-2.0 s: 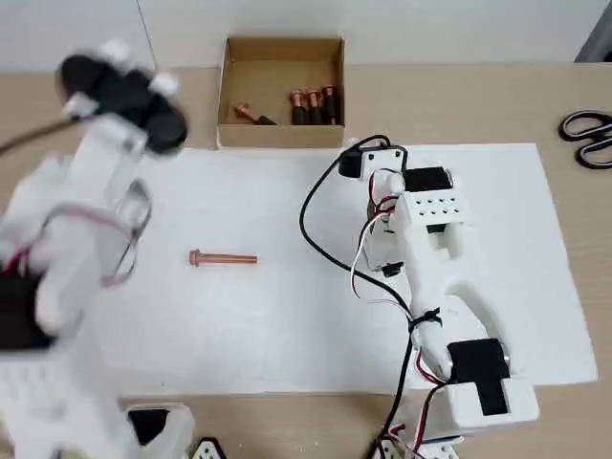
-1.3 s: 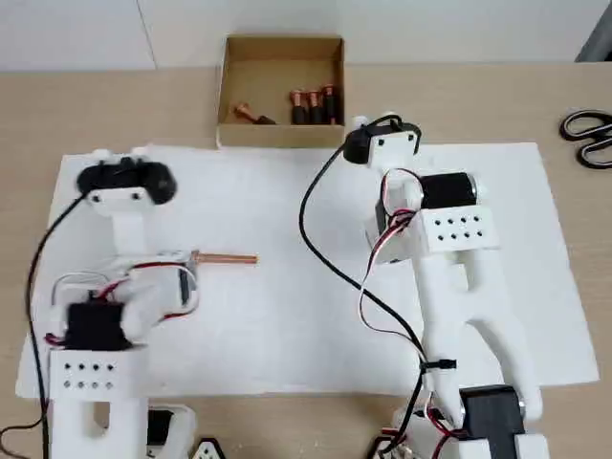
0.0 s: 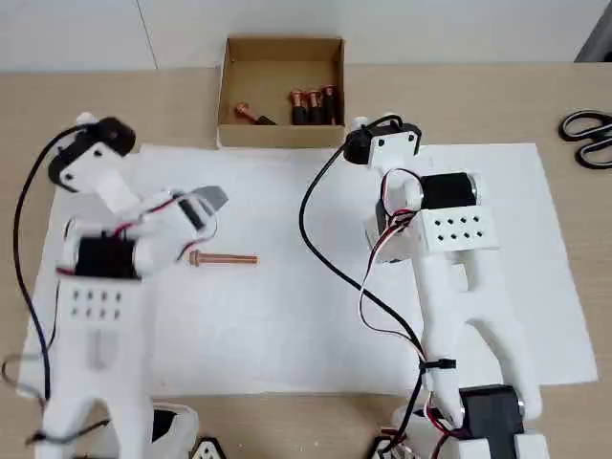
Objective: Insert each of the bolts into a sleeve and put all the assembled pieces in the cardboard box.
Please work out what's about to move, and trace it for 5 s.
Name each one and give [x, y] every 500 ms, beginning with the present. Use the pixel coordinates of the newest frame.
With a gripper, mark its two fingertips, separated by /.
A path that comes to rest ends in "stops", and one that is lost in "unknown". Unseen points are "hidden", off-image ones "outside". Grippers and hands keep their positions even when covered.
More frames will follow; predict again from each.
copper bolt: [223, 258] [223, 258] [224, 266] [211, 266] [213, 262] [207, 266] [201, 271] [200, 270] [199, 267] [185, 249] [159, 219]
black sleeve: [391, 252] [391, 252] [391, 252] [391, 252] [391, 252] [391, 252] [391, 252] [390, 255] [390, 255] [390, 254] [386, 234]
white paper sheet: [285, 270] [285, 270] [285, 270] [273, 279] [261, 287] [256, 287] [251, 288] stops
left gripper: [178, 233]/[227, 196] [187, 269]/[235, 229] [199, 287]/[239, 254] [200, 275]/[221, 261] [205, 268]/[222, 263] [199, 265]/[216, 265] [192, 262]/[209, 266] [194, 256]/[211, 260] [195, 252]/[212, 256] [182, 229]/[199, 233] [152, 189]/[172, 190]
right gripper: [376, 251]/[400, 246] [376, 251]/[400, 246] [376, 251]/[400, 246] [376, 251]/[400, 246] [376, 251]/[400, 246] [376, 251]/[400, 246] [376, 251]/[400, 246] [375, 253]/[399, 249] [375, 253]/[399, 249] [376, 251]/[400, 247] [372, 234]/[396, 227]

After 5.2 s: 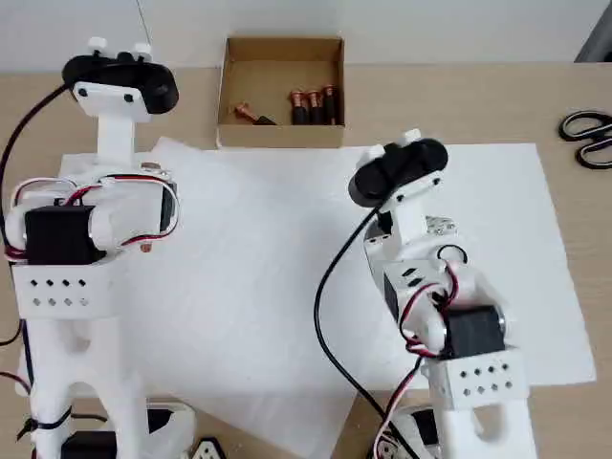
copper bolt: [148, 208] [168, 210] [229, 153] [228, 174] [265, 186] [274, 180] [281, 186] [289, 193] [293, 198] [293, 202] [293, 208]
black sleeve: [384, 226] [348, 239] [350, 240] [349, 239] [322, 251] [319, 256] [318, 256] [316, 255] [314, 257] [311, 259] [309, 261]
left gripper: [141, 172]/[162, 173] [151, 175]/[173, 172] [213, 131]/[238, 129] [202, 150]/[227, 142] [243, 164]/[267, 161] [253, 158]/[275, 154] [263, 164]/[284, 160] [272, 171]/[293, 167] [275, 176]/[297, 172] [275, 180]/[297, 176] [275, 186]/[297, 181]
right gripper: [371, 227]/[395, 219] [335, 240]/[359, 231] [337, 242]/[362, 235] [335, 240]/[361, 234] [308, 252]/[334, 245] [305, 258]/[331, 251] [304, 257]/[329, 249] [303, 257]/[328, 248] [302, 259]/[325, 250] [300, 263]/[323, 253] [298, 265]/[321, 255]

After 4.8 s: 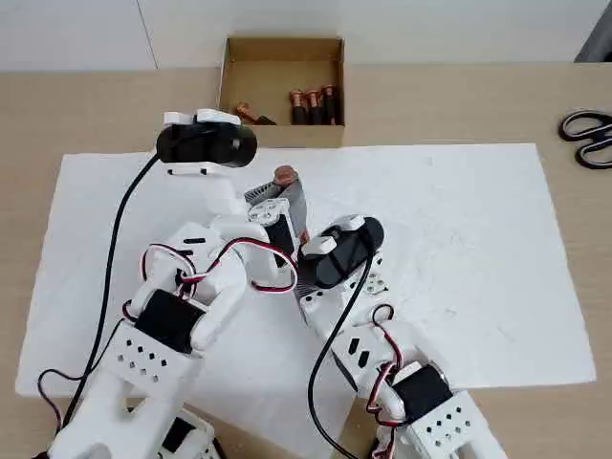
copper bolt: [294, 205] [293, 212] [293, 212] [296, 219] [293, 232] [292, 242] [295, 244] [297, 245] [299, 247] [302, 250] [304, 250]
left gripper: [275, 183]/[297, 178] [274, 190]/[296, 186] [274, 190]/[296, 186] [279, 198]/[300, 195] [275, 214]/[296, 211] [273, 225]/[295, 224] [277, 227]/[299, 227] [278, 228]/[301, 228] [281, 232]/[304, 232] [281, 234]/[306, 235] [271, 231]/[309, 234]

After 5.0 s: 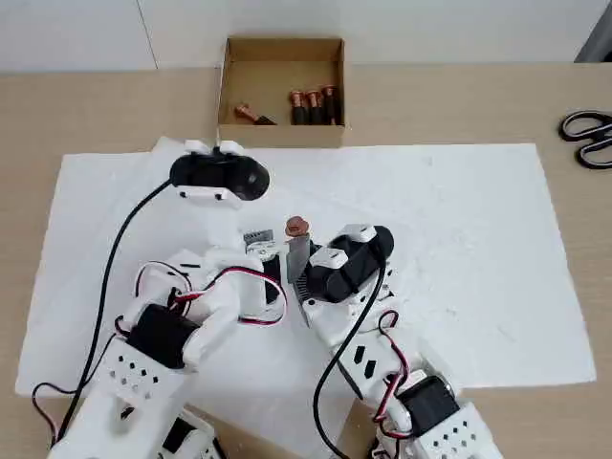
copper bolt: [304, 250] [305, 247] [309, 260] [331, 220] [299, 106] [285, 103] [285, 114] stops
black sleeve: [311, 258] [311, 255] [310, 260] [331, 221] [299, 106] [284, 103] [281, 114] stops
left gripper: [271, 231]/[309, 234] [261, 231]/[303, 234] [224, 228]/[292, 226] [81, 245]/[143, 230] [90, 261]/[150, 249] [92, 265]/[151, 255] [92, 265]/[151, 255] [64, 260]/[137, 242] [41, 286]/[129, 259] [50, 303]/[137, 277] [71, 300]/[148, 277]
right gripper: [296, 262]/[322, 253] [296, 260]/[322, 251] [295, 258]/[322, 251] [320, 221]/[343, 213] [288, 103]/[310, 97] [275, 100]/[297, 93] [277, 100]/[306, 92] [291, 51]/[323, 42] [335, 59]/[380, 49] [364, 132]/[413, 121] [370, 209]/[417, 199]

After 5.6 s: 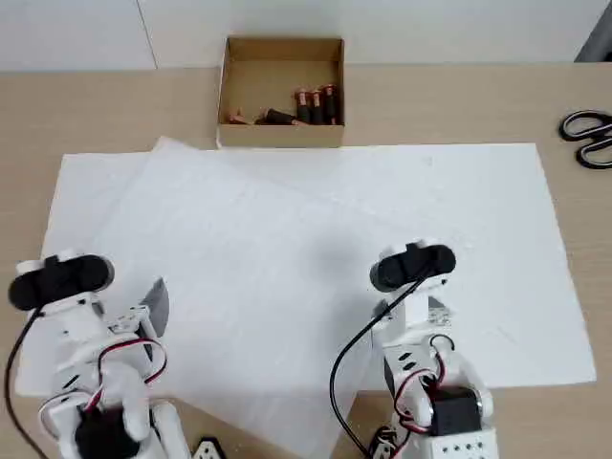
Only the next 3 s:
left gripper: [97, 296]/[162, 277] [117, 317]/[176, 299] stops

